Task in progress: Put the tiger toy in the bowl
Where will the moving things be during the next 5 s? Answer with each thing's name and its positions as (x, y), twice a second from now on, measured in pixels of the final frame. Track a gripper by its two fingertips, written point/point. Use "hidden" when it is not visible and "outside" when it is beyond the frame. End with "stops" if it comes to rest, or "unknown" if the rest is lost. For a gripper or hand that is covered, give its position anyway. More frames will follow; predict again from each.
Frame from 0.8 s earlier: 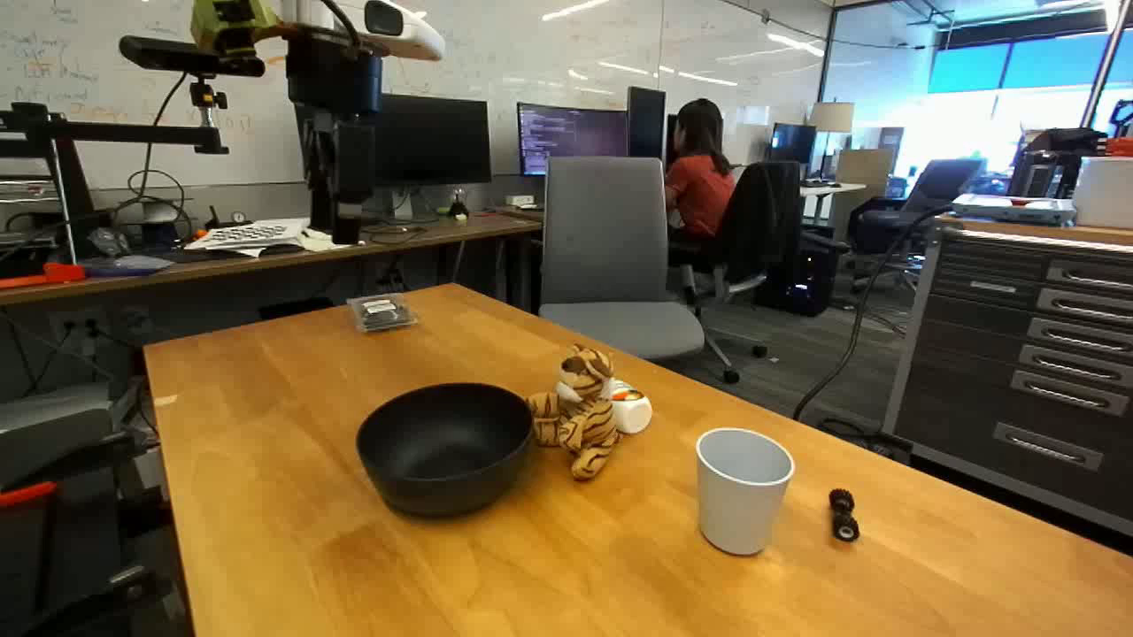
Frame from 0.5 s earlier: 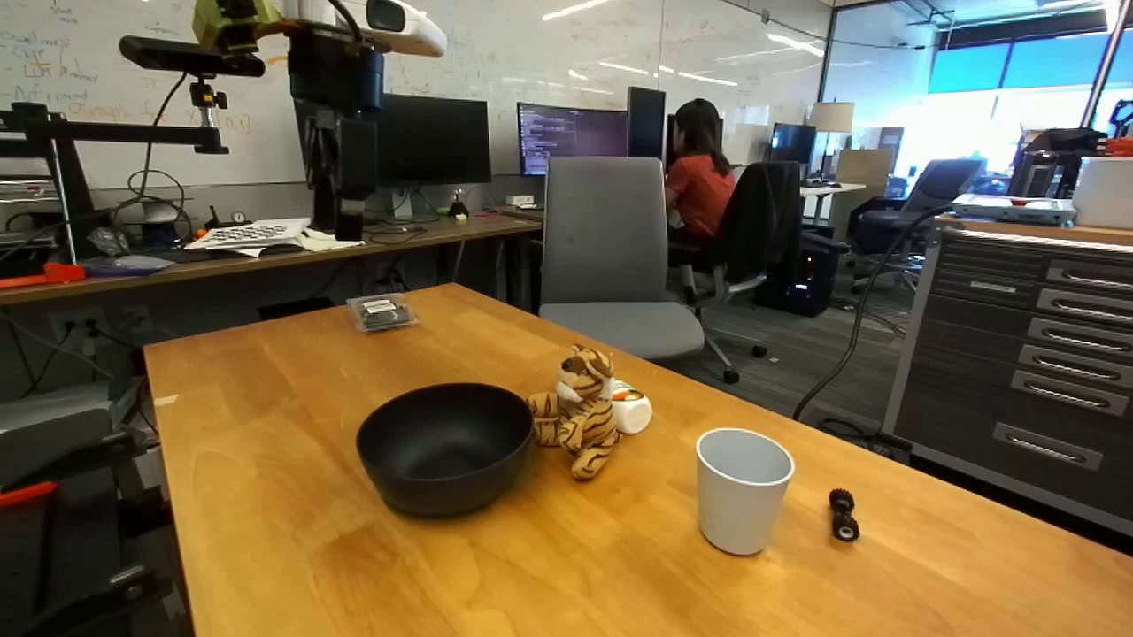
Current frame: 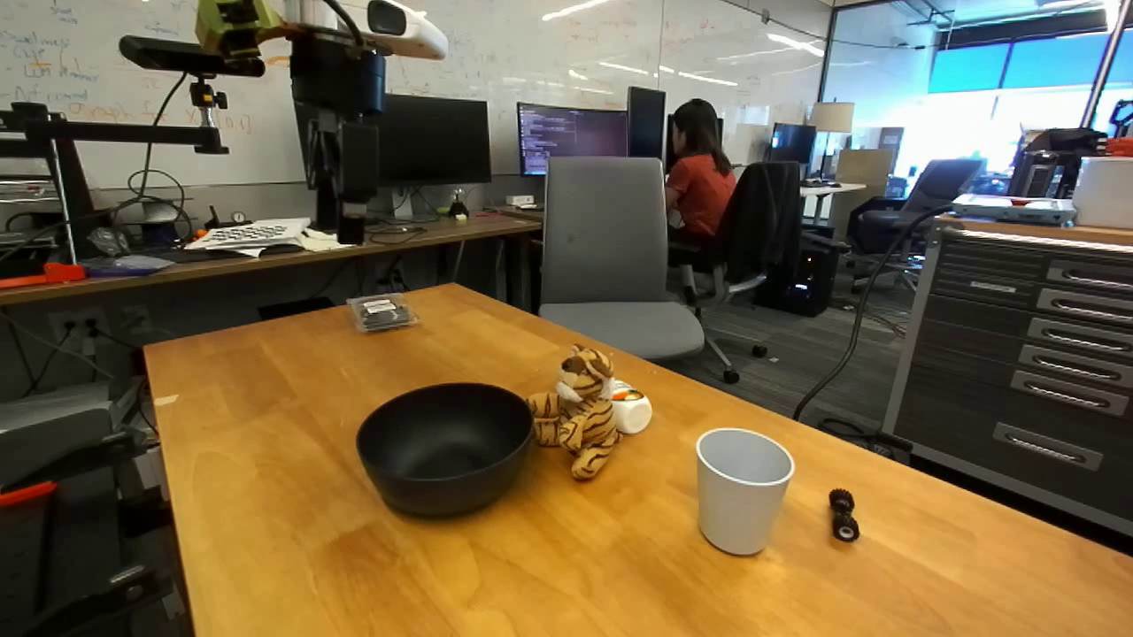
plush tiger toy: (579, 414) (579, 414) (579, 414) (579, 414) (579, 414) (579, 414) (579, 414) (580, 406) (568, 368) (536, 299) (490, 301)
gripper: (351, 243)/(329, 229) (406, 231)/(388, 217) (488, 242)/(480, 225) (540, 291)/(541, 268) (575, 323)/(580, 295) (578, 362)/(588, 331) (578, 380)/(586, 354) (578, 374)/(581, 364) (577, 329)/(579, 323) (542, 252)/(542, 247) (478, 251)/(478, 247)

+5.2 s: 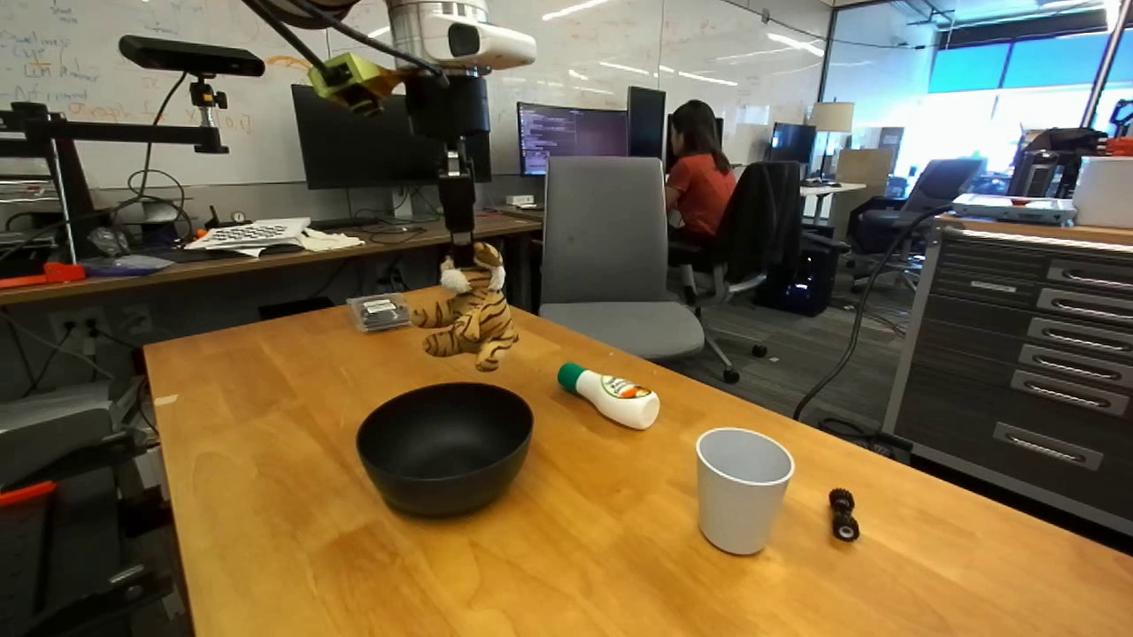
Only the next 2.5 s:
plush tiger toy: (471, 310) (452, 365) (469, 405) (457, 416) stops
gripper: (467, 265)/(467, 261) (449, 318)/(449, 313) (469, 361)/(466, 349) (461, 369)/(456, 342) (455, 325)/(451, 300) (432, 273)/(415, 254)

